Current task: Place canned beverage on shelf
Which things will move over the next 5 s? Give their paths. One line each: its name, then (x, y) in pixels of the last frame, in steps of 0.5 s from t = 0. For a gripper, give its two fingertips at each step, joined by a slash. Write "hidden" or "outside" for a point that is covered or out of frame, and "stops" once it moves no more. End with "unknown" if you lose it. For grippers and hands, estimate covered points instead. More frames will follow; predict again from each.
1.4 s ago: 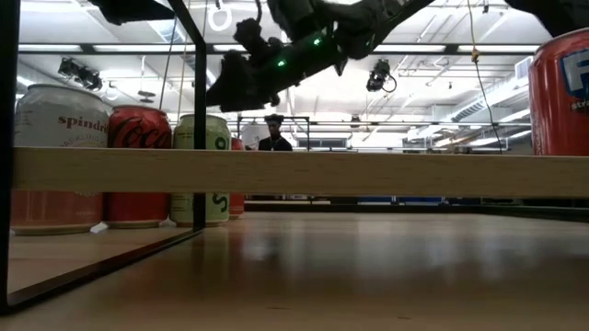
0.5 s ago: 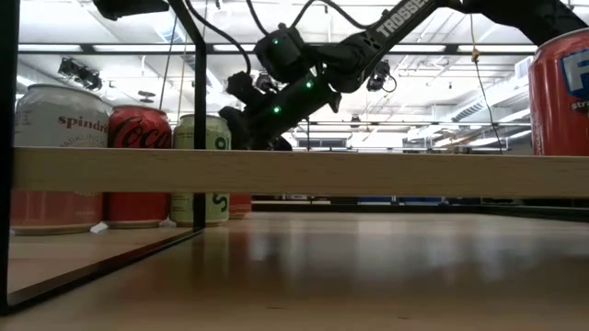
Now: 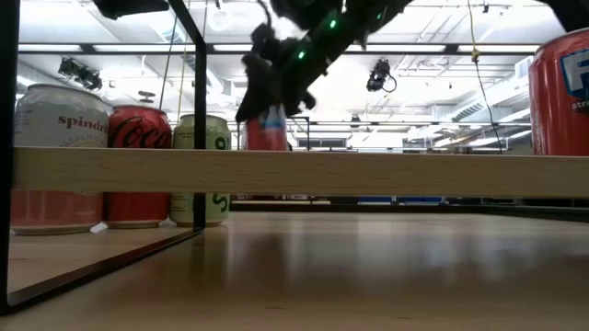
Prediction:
red Fanta strawberry can: (266, 136) (313, 98) (360, 59) (421, 70) (450, 88) (453, 91) (454, 92) (454, 92) (458, 92) (474, 91) (479, 91)
robot's left gripper: (170, 6)/outside outside outside outside stops
robot's right gripper: (239, 109)/(260, 115) (255, 55)/(279, 74) (291, 9)/(323, 40) (380, 35)/(409, 55) (398, 77)/(429, 88) (408, 87)/(441, 101) (383, 39)/(418, 60) (351, 29)/(383, 56) (385, 73)/(410, 85) (413, 91)/(435, 93) (392, 57)/(412, 79)

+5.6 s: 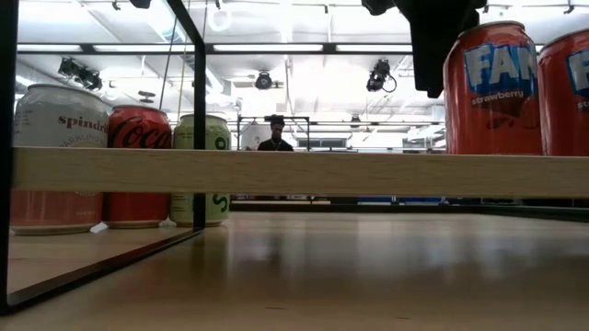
blue and silver Red Bull can: hidden hidden hidden hidden hidden hidden hidden hidden hidden (182, 97) (239, 53)
light green soda can: (201, 170) (201, 170) (201, 170) (201, 170) (201, 170) (201, 170) (201, 170) (201, 170) (201, 170) (212, 169) (223, 169)
robot's left gripper: outside outside outside outside outside (192, 54)/(194, 34) (182, 107)/(187, 88) (164, 140)/(166, 132) (148, 152)/(149, 147) (176, 100)/(177, 88) (234, 41)/(237, 18)
robot's right gripper: (426, 78)/(439, 87) (387, 73)/(405, 80) (260, 70)/(283, 85) (214, 54)/(236, 77) (217, 51)/(239, 75) (281, 35)/(298, 47) (317, 31)/(330, 38) (325, 21)/(336, 33) (328, 18)/(338, 31) (329, 18)/(338, 32) (330, 12)/(342, 26)

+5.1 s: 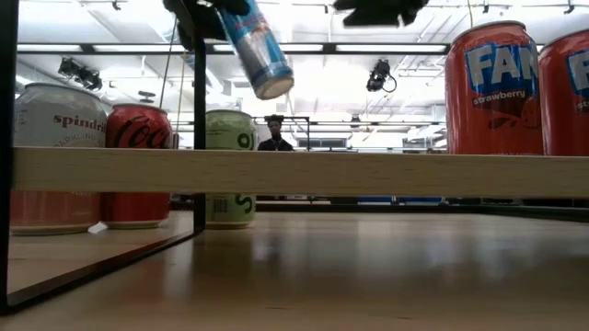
blue and silver Red Bull can: (252, 43) (354, 37) (456, 31) (537, 26) hidden (577, 25) (556, 49) (556, 55) (575, 57) stops
robot's left gripper: (249, 38)/(250, 12) (317, 15)/outside outside outside outside outside (524, 25)/outside (517, 33)/outside (501, 34)/outside (326, 34)/(323, 7) (260, 59)/(255, 53)
robot's right gripper: outside/(347, 11) outside outside outside outside outside outside outside outside outside outside

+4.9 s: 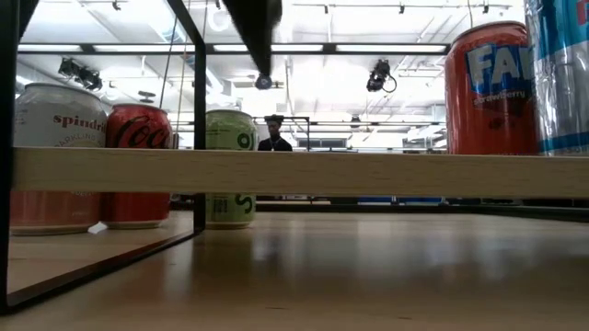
red Coca-Cola can: (138, 166) (138, 166) (138, 166) (138, 166) (138, 166) (138, 166) (138, 166) (138, 166) (138, 166) (138, 166) (162, 128)
robot's left gripper: (268, 75)/(263, 68) outside (116, 45)/(91, 37) (135, 88)/(127, 89) (162, 105)/(163, 109) (157, 90)/(149, 87) (155, 88)/(150, 73) (146, 125)/(149, 104) (147, 150)/(150, 136) (150, 169)/(146, 165) (151, 167)/(149, 161)

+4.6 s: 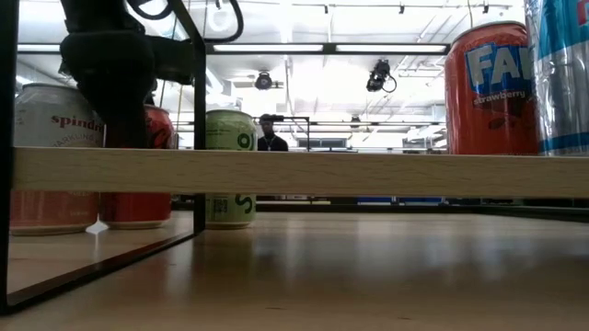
red Coca-Cola can: (138, 166) (168, 118) (209, 69) (281, 24) (332, 7) (361, 25) (372, 60) (374, 83) (375, 88) stops
robot's left gripper: (149, 171)/(146, 165) (157, 155)/(156, 147) (216, 74)/(219, 68) (293, 6)/outside (329, 11)/outside outside (392, 58)/(368, 34) (387, 97)/(374, 79) (391, 100)/(373, 81) (394, 103)/(377, 81) (377, 103)/(354, 93)

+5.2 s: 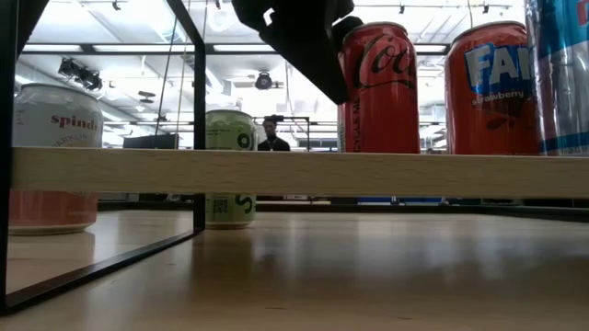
red Coca-Cola can: (379, 91) (380, 93) (384, 95) (387, 95) (395, 92) (406, 87) stops
robot's left gripper: (367, 107)/(344, 104) (364, 106)/(341, 107) (360, 103)/(344, 115) (360, 108)/(337, 111) (374, 100)/(352, 97) (368, 100)/(345, 98) (296, 87)/(285, 76) (235, 22)/outside (113, 78)/(82, 63) (106, 99)/(91, 89) (94, 89)/(86, 66)

